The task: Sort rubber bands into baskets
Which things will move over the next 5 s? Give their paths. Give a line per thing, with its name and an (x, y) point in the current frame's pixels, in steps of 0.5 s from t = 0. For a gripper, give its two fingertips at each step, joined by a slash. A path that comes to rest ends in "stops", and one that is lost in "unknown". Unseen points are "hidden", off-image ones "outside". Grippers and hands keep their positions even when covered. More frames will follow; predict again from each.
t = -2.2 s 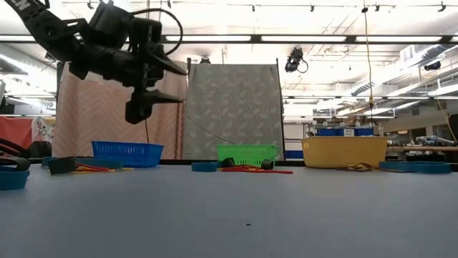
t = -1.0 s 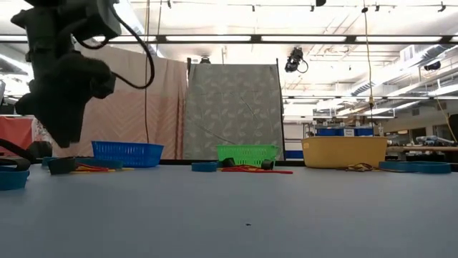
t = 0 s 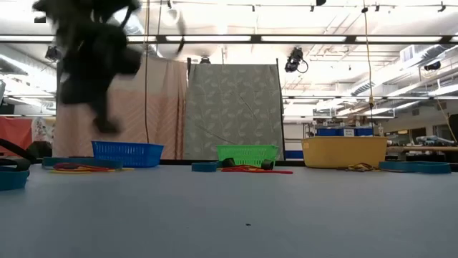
wide black rubber band: (107, 127) (233, 85) (318, 95) (323, 127) hidden hidden hidden hidden hidden hidden hidden
robot's left gripper: (114, 115)/(114, 115) (243, 80)/(243, 80) (322, 93)/(322, 93) (325, 119)/(329, 118) (306, 116)/(319, 109) (258, 113)/(266, 105) (236, 125)/(245, 119) (225, 145)/(237, 141) (224, 158)/(235, 156) (226, 164)/(238, 163) (231, 164)/(234, 164)

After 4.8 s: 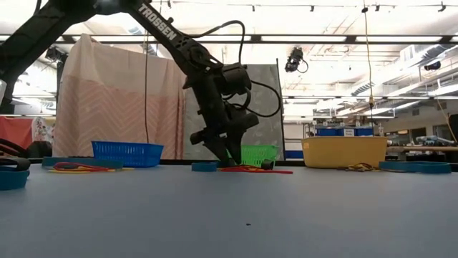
small black rubber band: (228, 163) (229, 153) (260, 96) (304, 111) (331, 103) hidden hidden hidden hidden hidden hidden
robot's left gripper: (228, 165)/(238, 164) (234, 152)/(234, 152) (269, 91)/(269, 91) (314, 101)/(314, 100) (331, 100)/(334, 98) (320, 116)/(331, 111) (285, 94)/(291, 85) (244, 103)/(247, 94) (185, 76)/(190, 64) (180, 65)/(184, 52) (180, 65)/(184, 52)
robot's right gripper: outside outside outside outside outside outside outside outside (259, 66)/(272, 80) (265, 146)/(283, 153) (256, 156)/(274, 164)

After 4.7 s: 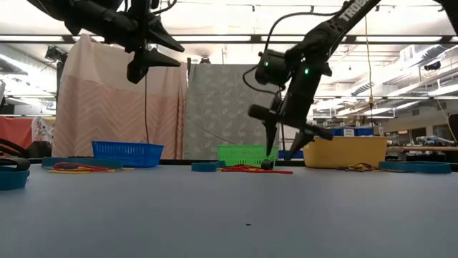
small black rubber band: (267, 165) (269, 165) (276, 155) (303, 138) (331, 120) hidden hidden hidden hidden hidden hidden
black rubber band: (14, 169) (14, 169) (14, 169) (14, 169) (14, 169) (14, 169) (14, 169) (15, 169) (16, 169) (18, 166) (100, 126)
robot's left gripper: (181, 64)/(184, 51) (180, 66)/(183, 53) (179, 66)/(183, 53) (179, 67)/(183, 55) (179, 68)/(183, 55) (181, 65)/(185, 52) (165, 59)/(165, 40) (40, 114)/(29, 100) (30, 155)/(7, 149) (19, 178)/outside (121, 129)/(121, 129)
robot's right gripper: (267, 156)/(286, 162) (260, 163)/(279, 170) (270, 154)/(271, 155) (326, 92)/(327, 92) (331, 110)/(336, 111) (325, 110)/(344, 112) (307, 69)/(322, 80) (300, 81)/(316, 90) (299, 84)/(315, 93) (299, 84)/(315, 93) (277, 59)/(290, 76)

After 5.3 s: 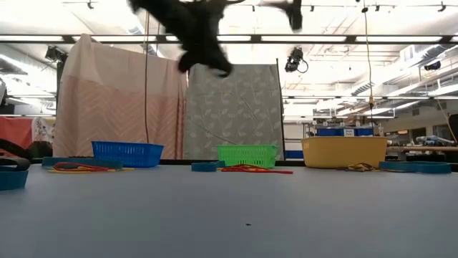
black rubber band: (221, 72) (303, 91) (324, 110) hidden hidden hidden hidden hidden hidden hidden hidden
robot's left gripper: (236, 71)/(236, 71) (320, 88)/(320, 88) (326, 108)/(330, 106) (320, 120)/(336, 110) (274, 89)/(285, 78) (225, 95)/(229, 74) (81, 127)/(49, 108) (65, 124)/(17, 98) (55, 151)/(8, 131) (12, 148)/outside (23, 151)/outside
robot's right gripper: outside outside outside outside outside outside outside outside outside/(286, 1) stops

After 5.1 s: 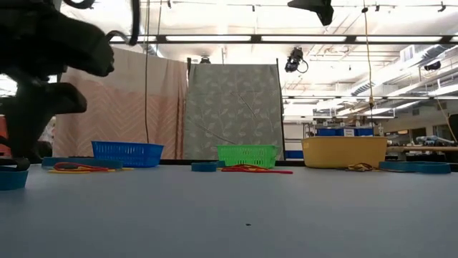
robot's left gripper: (14, 158)/outside (11, 164)/outside (3, 166)/outside outside outside (14, 115)/(13, 115) (39, 115)/(30, 110) (21, 141)/outside (26, 155)/outside (21, 160)/outside (32, 159)/(12, 155)

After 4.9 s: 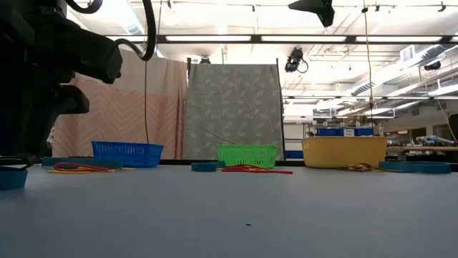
black rubber band loop: (16, 161) (16, 161) (14, 163) (13, 155) (76, 143) (182, 129) (289, 115) hidden hidden hidden hidden
robot's left gripper: (28, 159)/(7, 154) (19, 159)/outside (6, 175)/outside outside (27, 107)/(27, 107) (215, 98)/(215, 98) (305, 110)/(305, 110) (322, 115)/(324, 114) (314, 119)/(324, 114) (310, 104)/(319, 89) (271, 55)/(277, 38)
robot's right gripper: outside/(288, 7) outside/(289, 8) outside/(289, 8) outside/(289, 8) outside/(289, 7) outside outside outside outside outside outside/(322, 14)

